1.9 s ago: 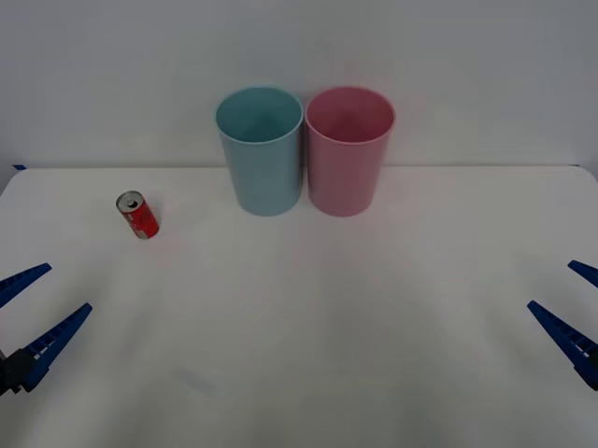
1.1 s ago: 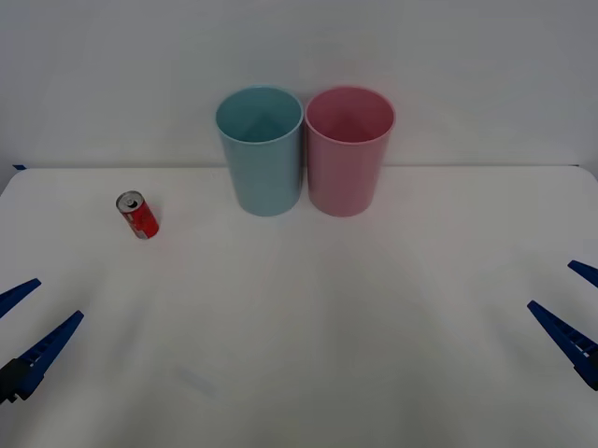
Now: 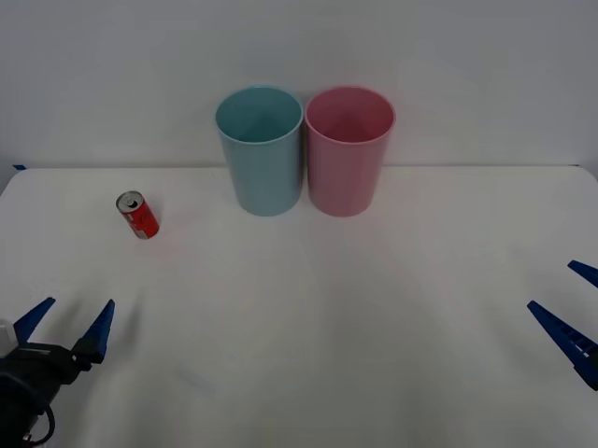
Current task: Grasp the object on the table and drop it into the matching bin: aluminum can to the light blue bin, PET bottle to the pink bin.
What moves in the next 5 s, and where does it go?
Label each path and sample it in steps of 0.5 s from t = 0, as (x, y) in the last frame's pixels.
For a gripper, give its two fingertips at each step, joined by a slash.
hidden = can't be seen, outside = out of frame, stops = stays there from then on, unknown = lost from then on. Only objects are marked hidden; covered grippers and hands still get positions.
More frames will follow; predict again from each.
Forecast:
red aluminum can: (138, 215) (138, 215) (138, 215) (138, 215) (138, 215) (138, 215) (138, 215) (133, 216) (128, 217) (117, 187) (105, 152)
robot's left gripper: (108, 304)/(53, 301) (121, 277)/(70, 278) (135, 254)/(86, 255) (147, 234)/(100, 236) (158, 219)/(112, 221) (165, 209)/(119, 211) (157, 208)/(130, 209) (145, 211)/(142, 211) (137, 212)/(133, 212) (125, 187)/(122, 187) (113, 142)/(110, 143)

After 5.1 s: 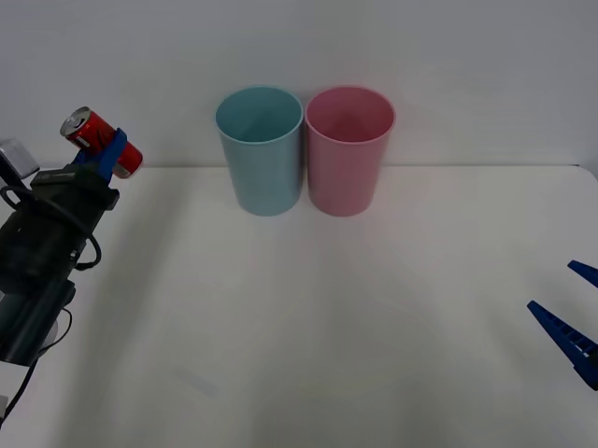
red aluminum can: (102, 143) (125, 98) (179, 68) (214, 59) hidden hidden hidden hidden hidden hidden hidden
robot's left gripper: (113, 131)/(110, 131) (134, 84)/(131, 85) (192, 59)/(189, 59) (229, 51)/(226, 50) (250, 53)/(247, 52) (260, 55)/(248, 53) (276, 64)/(231, 54) (234, 80)/(192, 70) (147, 122)/(106, 108) (69, 176)/(20, 158) (6, 247)/outside

